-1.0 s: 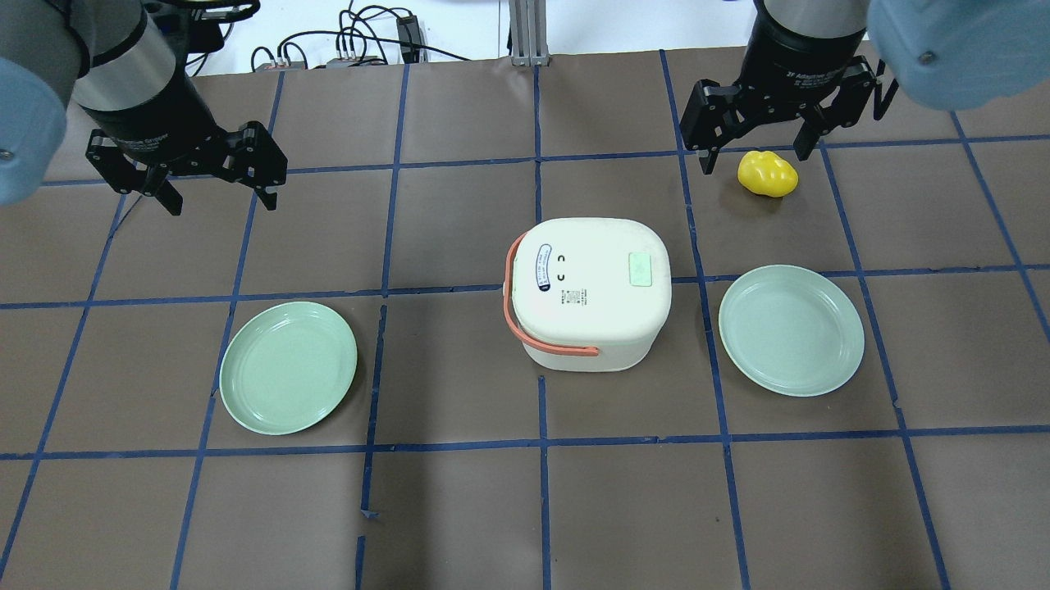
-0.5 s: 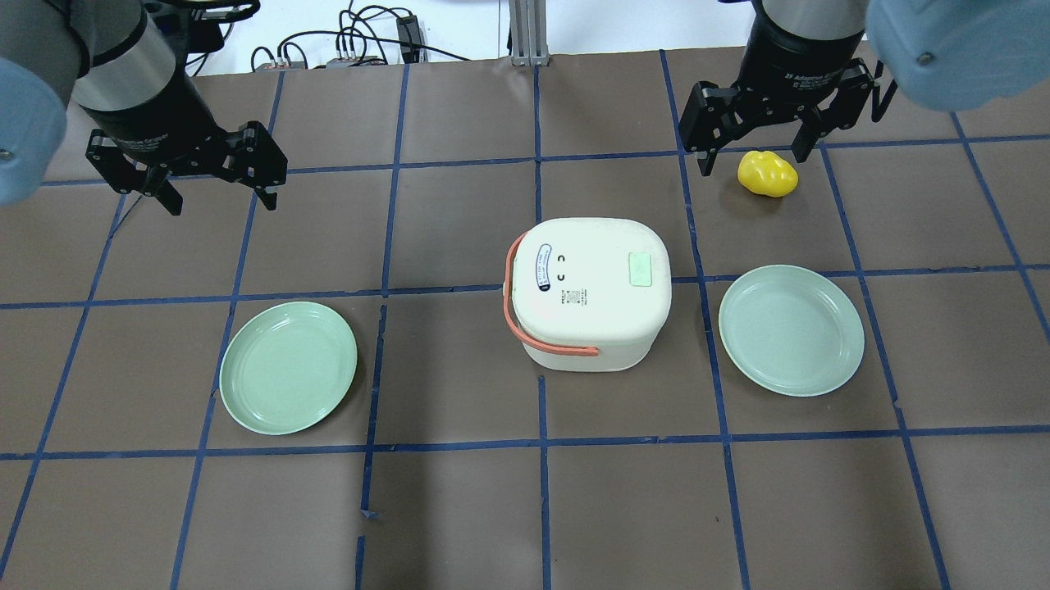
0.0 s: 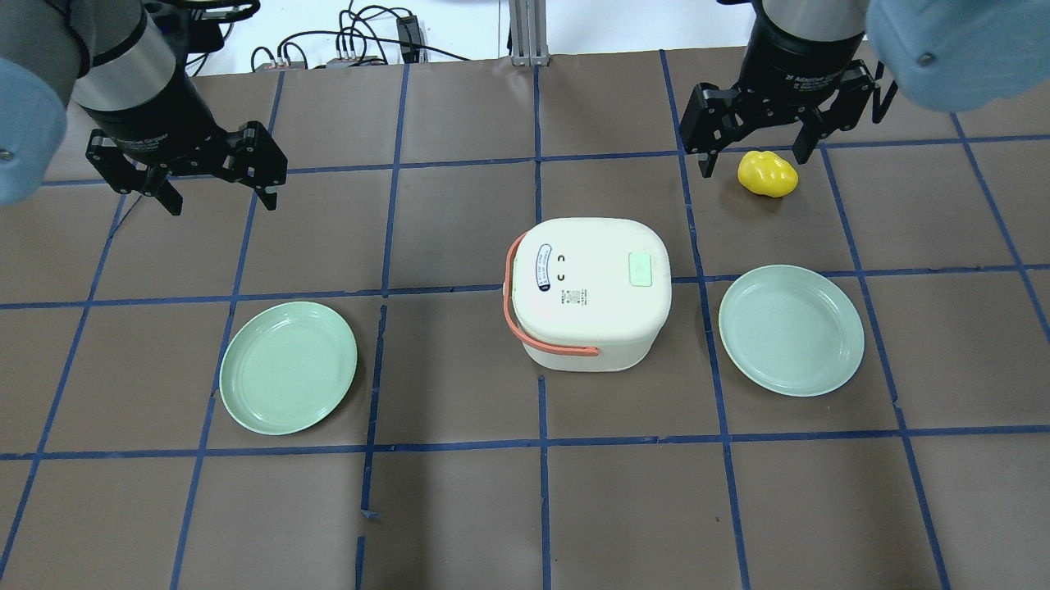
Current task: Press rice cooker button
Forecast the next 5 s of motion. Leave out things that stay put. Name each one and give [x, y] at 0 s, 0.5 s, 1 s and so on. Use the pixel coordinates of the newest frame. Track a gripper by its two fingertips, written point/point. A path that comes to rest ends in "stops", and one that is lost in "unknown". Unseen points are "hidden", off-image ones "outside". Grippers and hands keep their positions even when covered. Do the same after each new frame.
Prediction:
robot's right gripper: [708, 169]/[796, 157] [708, 175]/[795, 163] [704, 184]/[784, 179] [686, 218]/[705, 217] [663, 248]/[663, 248] [650, 259]/[650, 259] [645, 258]/[645, 258] stops

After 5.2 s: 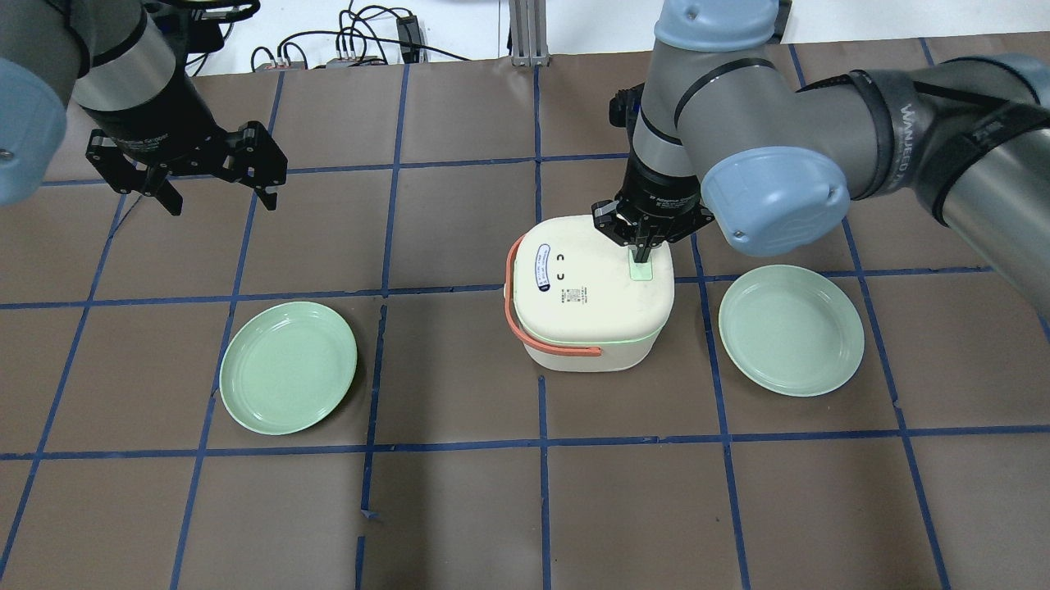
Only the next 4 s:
white rice cooker lid: [592, 279] [578, 257] [550, 245] [522, 239] stops
robot's right gripper: [641, 256]/[641, 256] [635, 212]/[672, 211] [686, 159]/[760, 159] [713, 163]/[801, 161] [723, 177]/[813, 172] stops

